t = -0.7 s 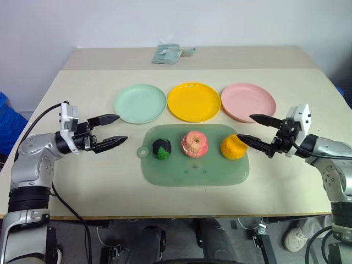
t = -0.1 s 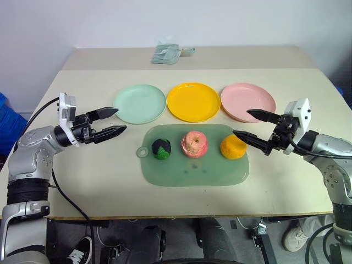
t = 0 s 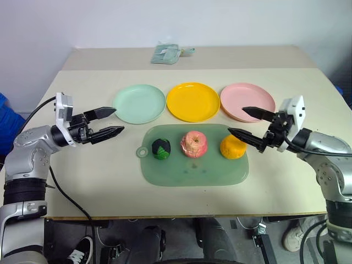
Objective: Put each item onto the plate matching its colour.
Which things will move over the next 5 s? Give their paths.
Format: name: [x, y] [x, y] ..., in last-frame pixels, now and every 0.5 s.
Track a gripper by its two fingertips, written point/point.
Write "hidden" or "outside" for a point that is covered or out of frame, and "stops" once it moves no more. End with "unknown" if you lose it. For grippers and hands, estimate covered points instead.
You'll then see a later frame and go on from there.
green and black round fruit: [162, 149] [162, 148] [162, 147] [161, 141] [153, 117] [151, 100] [154, 98] stops
pink-red apple: [195, 144] [195, 144] [195, 144] [195, 144] [195, 144] [195, 144] [195, 144] [194, 145] [213, 124] [244, 93] [256, 93]
left gripper: [117, 109]/[125, 127] [135, 119]/[142, 138] [154, 129]/[159, 148] [166, 133]/[171, 151] [152, 110]/[161, 112] [144, 88]/[157, 91] [145, 98]/[155, 118] [146, 125]/[148, 150] [147, 118]/[152, 141] [147, 107]/[157, 128] [149, 113]/[155, 137]
right gripper: [242, 109]/[228, 129] [236, 112]/[223, 134] [231, 115]/[218, 139] [227, 114]/[214, 138] [224, 96]/[208, 118] [217, 95]/[200, 116] [206, 115]/[193, 136] [197, 131]/[187, 150] [217, 111]/[206, 125] [247, 82]/[235, 92] [236, 101]/[224, 115]

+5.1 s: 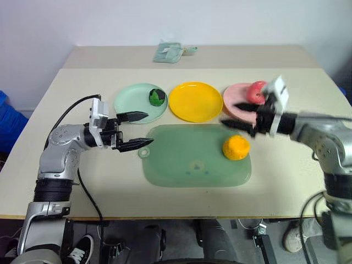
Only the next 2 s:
yellow-orange citrus fruit: [234, 147] [231, 146] [220, 130] [210, 118] [200, 106]
left gripper: [149, 115]/[154, 140] [151, 117]/[155, 142] [152, 116]/[158, 140] [158, 115]/[163, 138] [163, 114]/[168, 136]
right gripper: [233, 105]/[220, 121] [232, 126]/[222, 144] [232, 124]/[219, 142] [243, 119]/[227, 139] [255, 114]/[236, 135]

